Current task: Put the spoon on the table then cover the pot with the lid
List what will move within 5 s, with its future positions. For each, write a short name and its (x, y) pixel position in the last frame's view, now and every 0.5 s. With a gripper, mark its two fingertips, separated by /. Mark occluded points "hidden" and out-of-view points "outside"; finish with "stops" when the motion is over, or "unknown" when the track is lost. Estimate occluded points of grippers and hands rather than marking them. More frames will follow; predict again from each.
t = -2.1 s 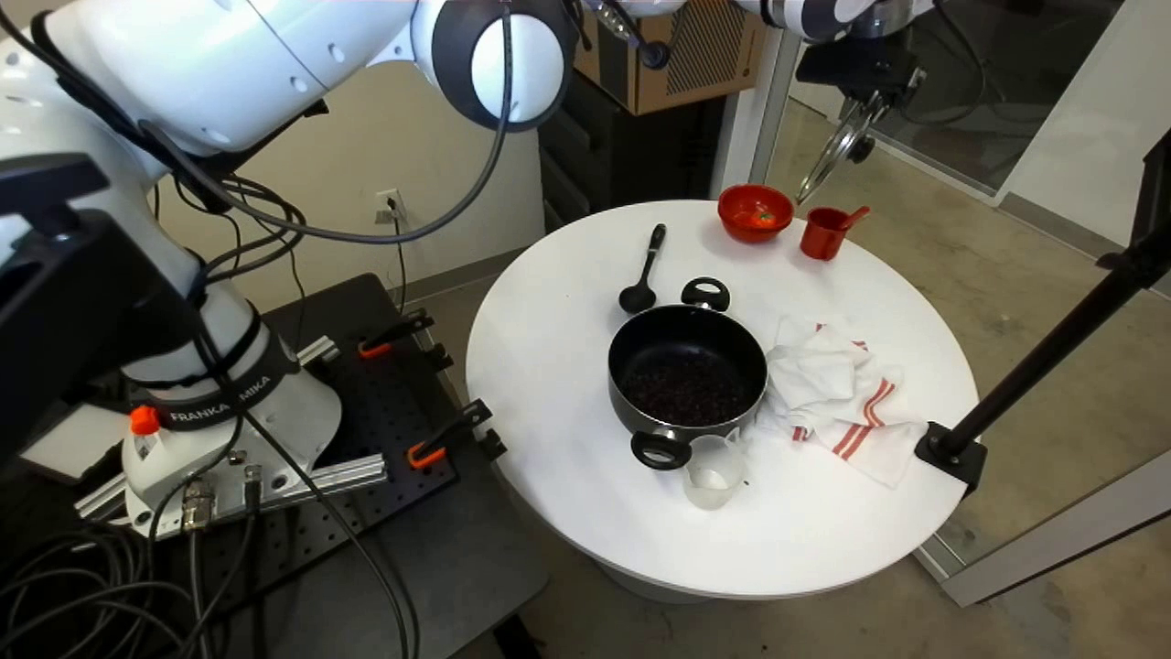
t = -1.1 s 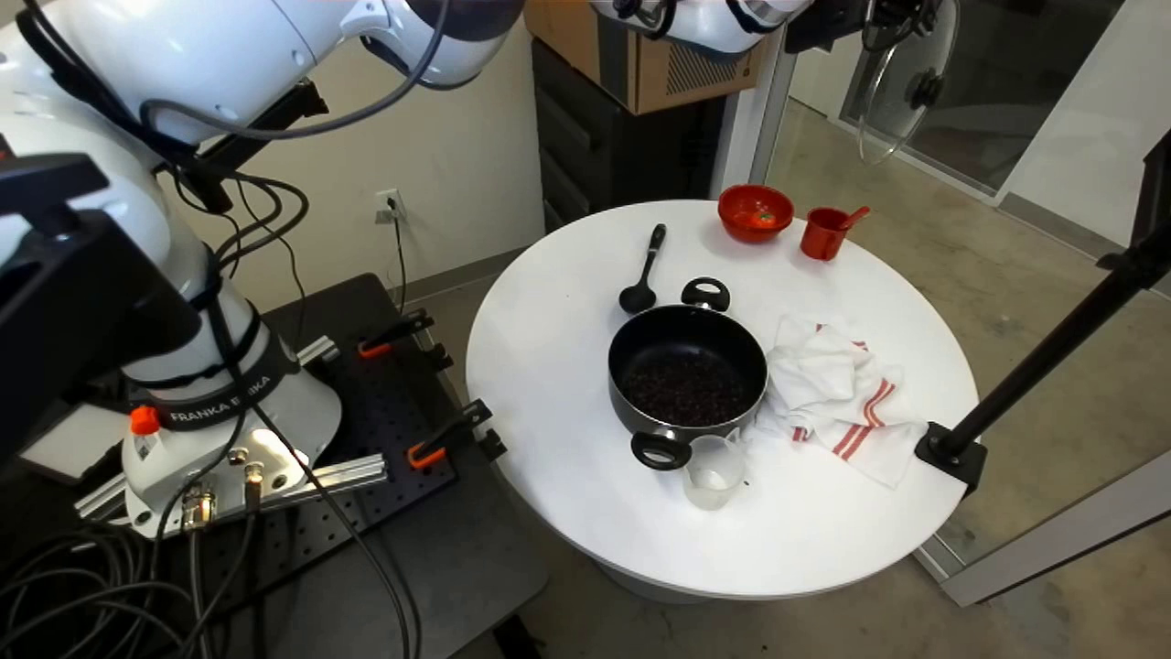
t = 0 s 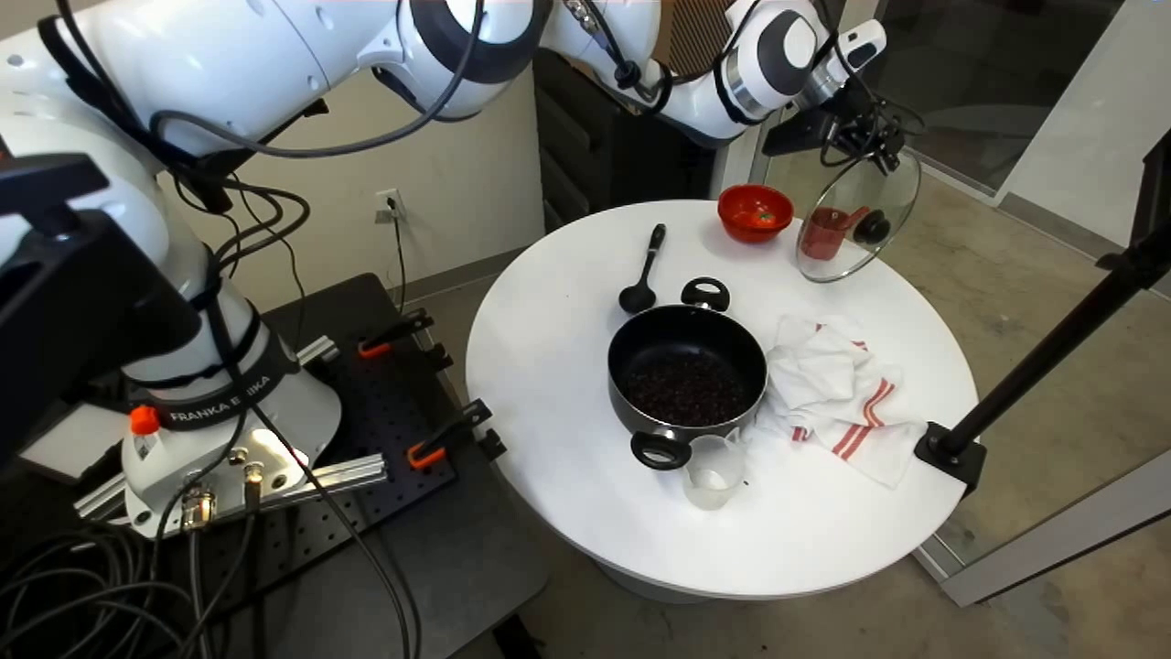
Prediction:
glass pot lid with black knob: (858, 216) (868, 209) (866, 201) (845, 192) (825, 195) (807, 217) (783, 227) (795, 237) (831, 253) (864, 286) (839, 313)
gripper: (895, 167)/(889, 168) (894, 170)/(888, 171) (893, 134)/(887, 138) (837, 129)/(834, 134) (823, 126)/(820, 131) (797, 160)/(794, 165) (770, 172)/(768, 176) (776, 178)/(773, 182) (822, 186)/(819, 191) (857, 218)/(854, 223) (839, 252)/(835, 256)

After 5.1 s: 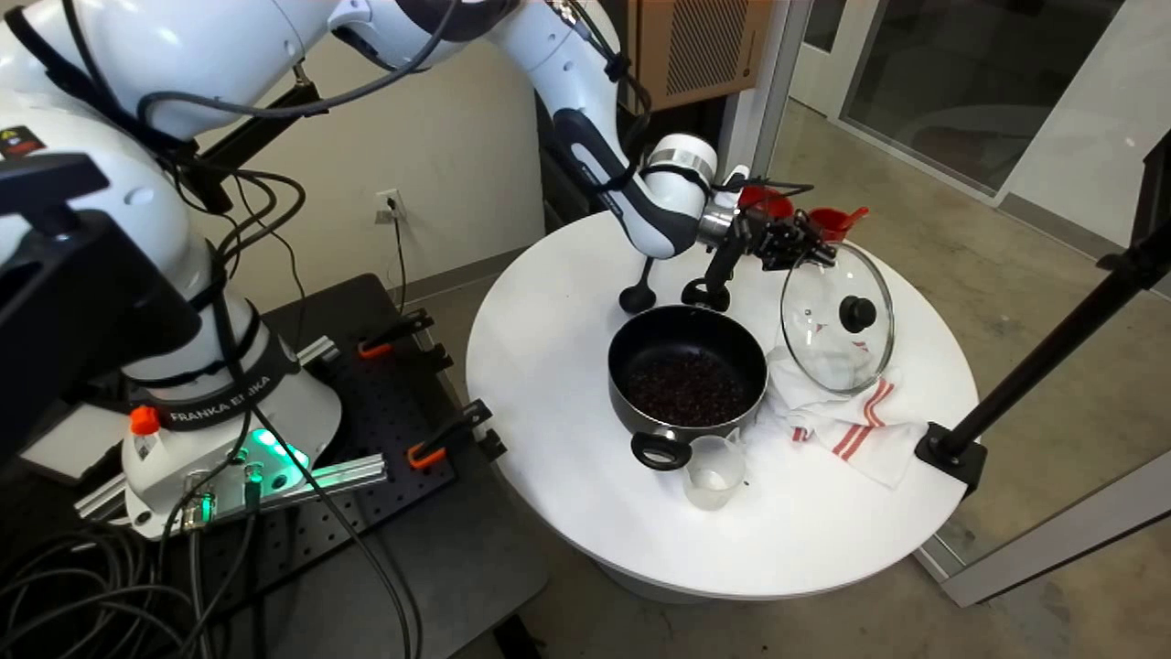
glass pot lid with black knob: (836, 317) (829, 322) (827, 326) (820, 334) (811, 346) (806, 353) stops
gripper: (836, 253)/(832, 258) (830, 262)/(825, 266) (823, 270)/(818, 273) (817, 275)/(810, 279) (795, 302)/(763, 308) (791, 302)/(748, 303) (813, 263)/(770, 254) (834, 252)/(796, 229) (847, 300)/(814, 269) (830, 338)/(800, 307) (823, 356)/(799, 333)

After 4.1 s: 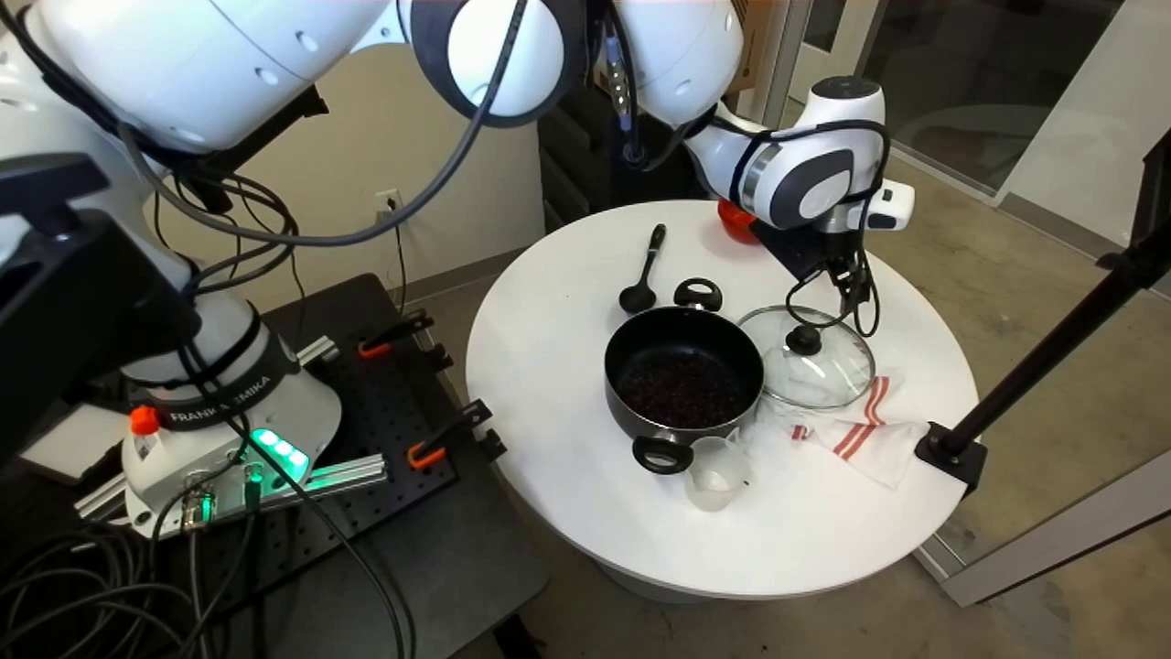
glass pot lid with black knob: (803, 357) (808, 357) (812, 357) (817, 352) (835, 272) (850, 196) (845, 164) (867, 110) (860, 141) (850, 192) (830, 216)
gripper: (847, 310)/(814, 279) (826, 347)/(795, 317) (823, 353)/(803, 334) (829, 343)/(813, 328) (850, 261)/(830, 250) (857, 178)/(834, 173) (855, 132)/(827, 136) (873, 84)/(843, 92) (867, 100)/(838, 107) (860, 174)/(832, 173) (843, 194)/(814, 191)

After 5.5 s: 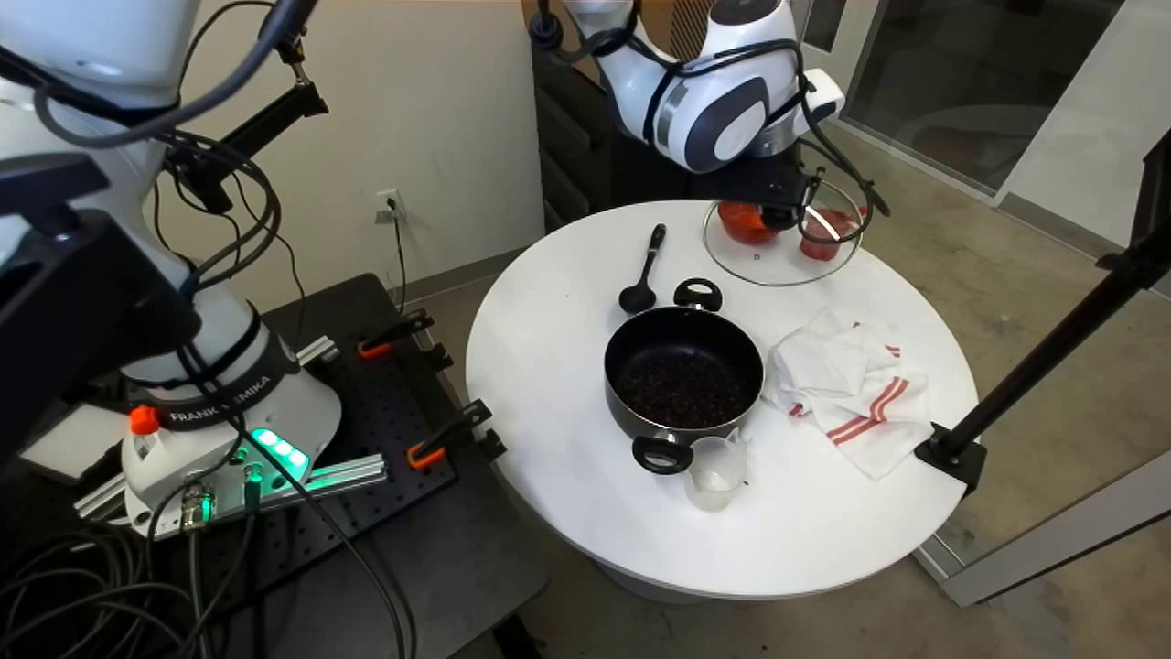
glass pot lid with black knob: (783, 231) (728, 272) (694, 306) (690, 331) (686, 356) (687, 367) (690, 367) (688, 364) (687, 364) (679, 372) (676, 376)
gripper: (796, 212)/(767, 208) (734, 250)/(706, 245) (702, 289)/(673, 282) (702, 327)/(673, 317) (711, 338)/(682, 328) (707, 340)/(679, 330) (707, 347)/(680, 336) (706, 343)/(679, 332) (705, 342)/(679, 331) (695, 349)/(669, 337) (695, 356)/(662, 340)

